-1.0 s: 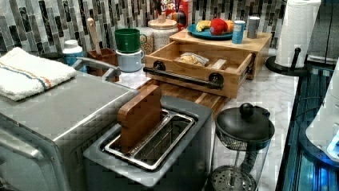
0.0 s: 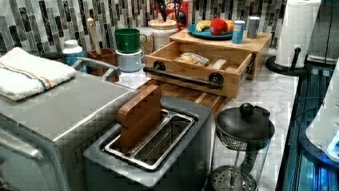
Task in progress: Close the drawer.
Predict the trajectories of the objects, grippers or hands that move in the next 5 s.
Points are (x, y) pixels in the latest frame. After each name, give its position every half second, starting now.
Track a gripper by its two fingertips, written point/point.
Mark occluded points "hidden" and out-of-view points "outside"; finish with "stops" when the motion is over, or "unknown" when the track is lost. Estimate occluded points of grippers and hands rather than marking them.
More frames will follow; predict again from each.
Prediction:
wooden drawer with black handle: (198, 69) (198, 69) (198, 69) (198, 69) (198, 69) (198, 69) (201, 66) (206, 63) (210, 59) (214, 56) (215, 55)
black robot gripper: (165, 22)/(176, 18) (147, 24)/(171, 20) (133, 37)/(157, 35) (157, 70)/(166, 67) (174, 88)/(177, 85) (179, 90)/(182, 88) (181, 82)/(183, 81) (186, 75)/(188, 74) (193, 68)/(194, 67) (199, 62)/(201, 60) (200, 61)/(201, 59)

